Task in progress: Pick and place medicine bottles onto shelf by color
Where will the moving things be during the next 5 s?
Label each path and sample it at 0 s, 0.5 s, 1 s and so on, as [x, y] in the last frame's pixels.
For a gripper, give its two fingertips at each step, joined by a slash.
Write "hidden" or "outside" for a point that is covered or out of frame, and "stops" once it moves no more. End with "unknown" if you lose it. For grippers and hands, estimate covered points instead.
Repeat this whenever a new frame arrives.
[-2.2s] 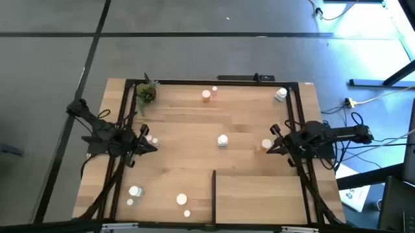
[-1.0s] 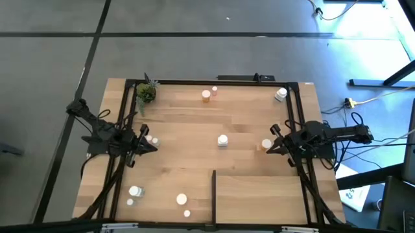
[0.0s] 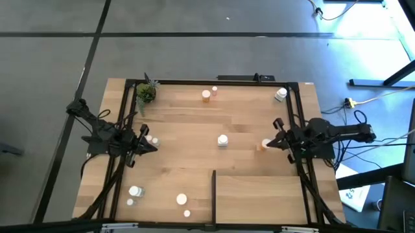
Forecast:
robot's left gripper: [157, 150]/[157, 150] [157, 150]/[157, 150] [157, 150]/[157, 150] [157, 144]/[157, 144] [156, 135]/[156, 135] [160, 131]/[160, 131] [163, 131]/[163, 131] [163, 139]/[163, 139] stops
robot's right gripper: [267, 145]/[267, 145] [253, 134]/[253, 134] [254, 135]/[254, 135] [256, 137]/[256, 136] [255, 139]/[255, 133] [256, 135]/[256, 126] [260, 137]/[260, 129] [259, 137]/[259, 128] [259, 137]/[259, 128] [259, 137]/[260, 129] [261, 139]/[262, 130]

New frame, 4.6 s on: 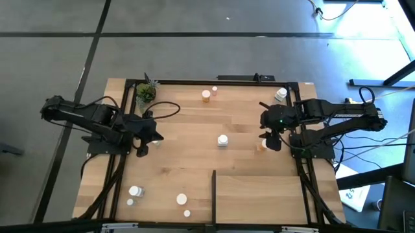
robot's right gripper: [259, 137]/[260, 129] [261, 140]/[262, 130] [263, 142]/[266, 128] [263, 147]/[266, 132] [264, 150]/[266, 136] [264, 150]/[267, 136] [264, 150]/[268, 137] [264, 149]/[267, 139] [263, 148]/[266, 140] [262, 146]/[265, 139] [263, 145]/[265, 136]

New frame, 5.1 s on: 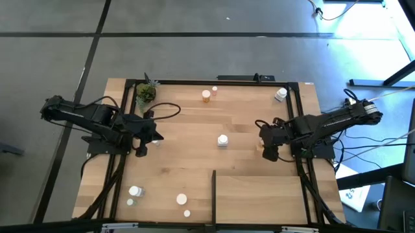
orange medicine bottle with white cap: [265, 143] [271, 161] [278, 179] hidden hidden hidden hidden hidden hidden hidden hidden
robot's left gripper: [164, 139]/[164, 139] [168, 142]/[168, 142] [171, 156]/[171, 156] [173, 169]/[173, 169] [171, 178]/[171, 178] stops
robot's right gripper: [263, 146]/[266, 138] [271, 163]/[272, 154] [279, 185]/[278, 174] [286, 206]/[286, 195] [289, 214]/[289, 203] [290, 216]/[290, 204] [290, 215]/[290, 204] [290, 217]/[290, 206] [289, 217]/[290, 203] stops

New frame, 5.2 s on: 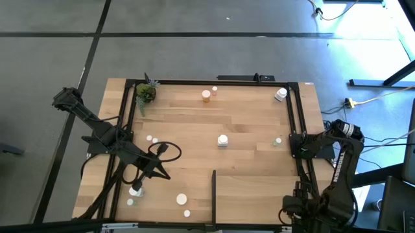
robot's left gripper: [170, 179]/[170, 179] [170, 179]/[170, 179] [175, 171]/[175, 171] [177, 164]/[177, 164] [177, 163]/[177, 163] [176, 163]/[176, 163] [176, 162]/[176, 162] [177, 157]/[177, 157] stops
robot's right gripper: [289, 216]/[290, 201] [270, 198]/[271, 184] [244, 162]/[245, 148] [229, 145]/[228, 132] [222, 149]/[220, 137] [219, 142]/[219, 131] [221, 142]/[222, 130] [222, 143]/[222, 132] [222, 144]/[222, 132] [222, 146]/[222, 135] [222, 143]/[222, 135]

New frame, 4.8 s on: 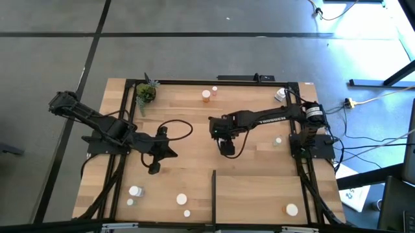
white square medicine bottle: [222, 142] [222, 142] [222, 142] [222, 142] hidden hidden hidden hidden [261, 188] hidden hidden
robot's left gripper: [177, 156]/[177, 156] [177, 156]/[177, 156] [177, 156]/[177, 156] [177, 156]/[177, 156] [177, 156]/[177, 156] [177, 156]/[177, 156] [177, 156]/[177, 156] [177, 163]/[177, 163] [182, 176]/[182, 176] [178, 192]/[178, 192] [178, 193]/[178, 193]
robot's right gripper: [222, 144]/[222, 134] [222, 143]/[222, 135] [222, 143]/[222, 136] [223, 143]/[223, 136] [221, 144]/[220, 136] [222, 145]/[221, 137] [231, 148]/[230, 140] [248, 166]/[248, 156] [260, 189]/[263, 179] [264, 208]/[266, 198] [266, 219]/[267, 209]

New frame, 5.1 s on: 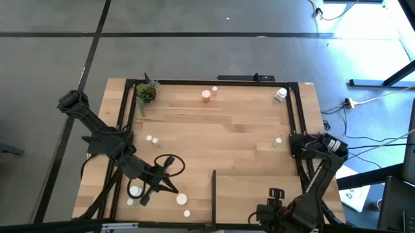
robot's left gripper: [178, 193]/[178, 193] [178, 193]/[178, 193] [178, 193]/[178, 193] [178, 193]/[178, 193] [178, 193]/[178, 193] [178, 193]/[178, 193] [178, 193]/[178, 193] [174, 183]/[174, 183] [166, 158]/[166, 158] stops
robot's right gripper: [266, 220]/[267, 209] [266, 219]/[267, 208] [267, 217]/[267, 207] [267, 218]/[268, 206] [266, 216]/[267, 203] [268, 219]/[268, 206] [263, 204]/[265, 190] [248, 185]/[250, 172] [237, 165]/[240, 152] [233, 161]/[234, 148] [226, 153]/[230, 140]

